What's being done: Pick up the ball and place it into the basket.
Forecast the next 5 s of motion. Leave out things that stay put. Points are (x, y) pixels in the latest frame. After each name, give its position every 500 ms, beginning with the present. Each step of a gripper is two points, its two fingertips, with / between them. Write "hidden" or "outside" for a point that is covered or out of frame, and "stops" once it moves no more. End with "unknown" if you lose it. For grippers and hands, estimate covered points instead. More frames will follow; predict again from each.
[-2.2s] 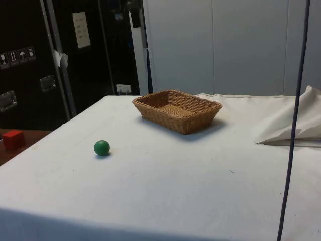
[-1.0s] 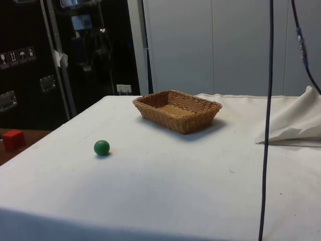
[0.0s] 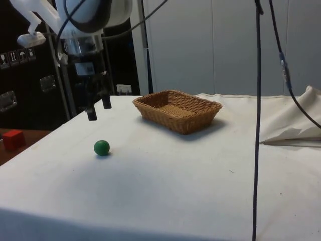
green ball: (102, 148) (102, 148) (102, 148) (102, 148) (102, 148) (100, 147) (100, 142) (108, 125) (118, 108) (127, 96) (137, 91)
black two-finger gripper: (93, 119)/(108, 107) (91, 133)/(105, 120) (93, 145)/(106, 131) (93, 152)/(106, 137) (93, 156)/(104, 141) (93, 155)/(102, 142) (96, 148)/(101, 139) (103, 131)/(109, 123) (113, 113)/(118, 105) (122, 101)/(128, 94) (132, 96)/(137, 89)

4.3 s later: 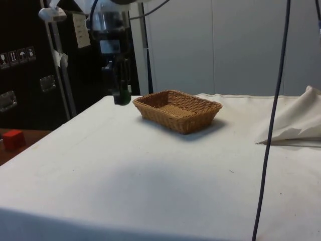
green ball: (123, 97) (133, 93) (142, 88) (150, 89) (157, 91) (163, 93) (167, 96) (170, 99) stops
black two-finger gripper: (118, 102)/(124, 95) (128, 98)/(133, 91) (137, 93)/(143, 87) (145, 94)/(150, 88) (153, 95)/(157, 90) (159, 97)/(163, 92) (164, 101)/(168, 95) (167, 103)/(171, 97) stops

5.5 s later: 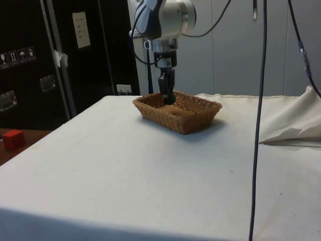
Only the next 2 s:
green ball: (170, 99) (166, 100) (163, 102) (159, 103) (159, 103)
black two-finger gripper: (167, 103)/(171, 97) (165, 98)/(170, 92) (162, 92)/(169, 86) (157, 84)/(166, 78) (150, 78)/(159, 71)

